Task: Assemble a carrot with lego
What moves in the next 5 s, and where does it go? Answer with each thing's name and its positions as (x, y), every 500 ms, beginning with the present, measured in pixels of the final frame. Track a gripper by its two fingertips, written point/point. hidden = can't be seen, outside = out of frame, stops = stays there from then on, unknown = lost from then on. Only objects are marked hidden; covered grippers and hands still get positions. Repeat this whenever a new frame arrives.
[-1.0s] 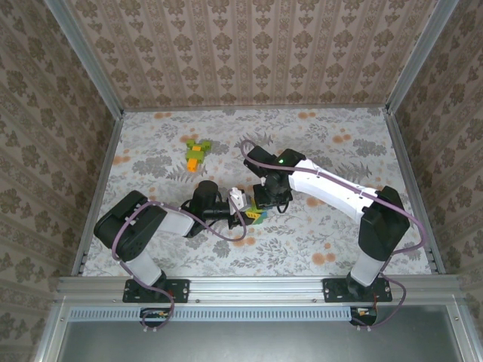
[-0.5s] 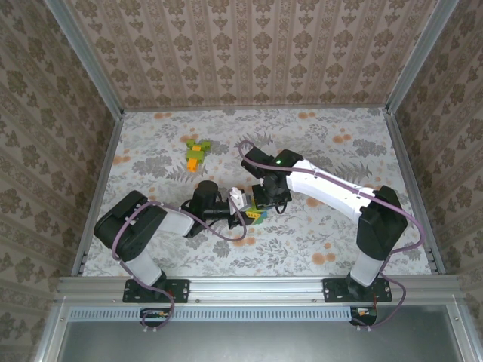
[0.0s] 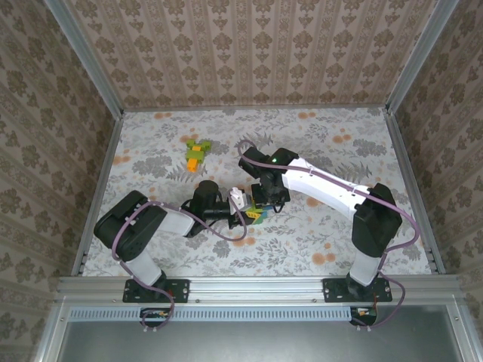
green, blue and yellow lego assembly: (256, 212) (256, 212) (257, 210) (254, 204) (236, 178) (229, 163) (223, 162) (223, 163) (226, 162) stops
small blue lego brick: (267, 205) (268, 205) (268, 202) (265, 193) (246, 162) (239, 147) (233, 149) (234, 149) (236, 149) (241, 153) (241, 154)
robot's left gripper: (257, 207)/(259, 215) (257, 207)/(259, 215) (258, 207)/(259, 215) (257, 204)/(260, 211) (240, 182)/(245, 187) (229, 158)/(234, 159) (223, 159)/(228, 159) (223, 160)/(228, 159) (225, 159)/(231, 158) (222, 158)/(235, 155) (201, 149)/(219, 150)
robot's right gripper: (263, 205)/(273, 204) (261, 206)/(278, 204) (266, 188)/(285, 188) (289, 196)/(308, 196) (288, 207)/(305, 206) (282, 212)/(298, 210) (281, 217)/(296, 216) (279, 219)/(294, 217) (278, 219)/(293, 218) (278, 220)/(293, 219) (283, 212)/(304, 209)

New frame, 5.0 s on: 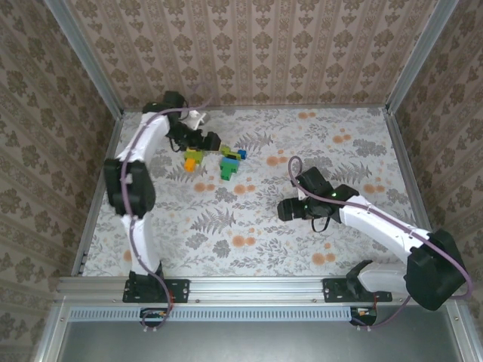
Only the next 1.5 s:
robot's left gripper: (201, 150)/(219, 150) (161, 161)/(189, 167) (144, 181)/(171, 180) (143, 174)/(169, 173)
robot's right gripper: (282, 212)/(303, 210) (322, 180)/(348, 182) (331, 170)/(356, 172) (324, 168)/(350, 169)

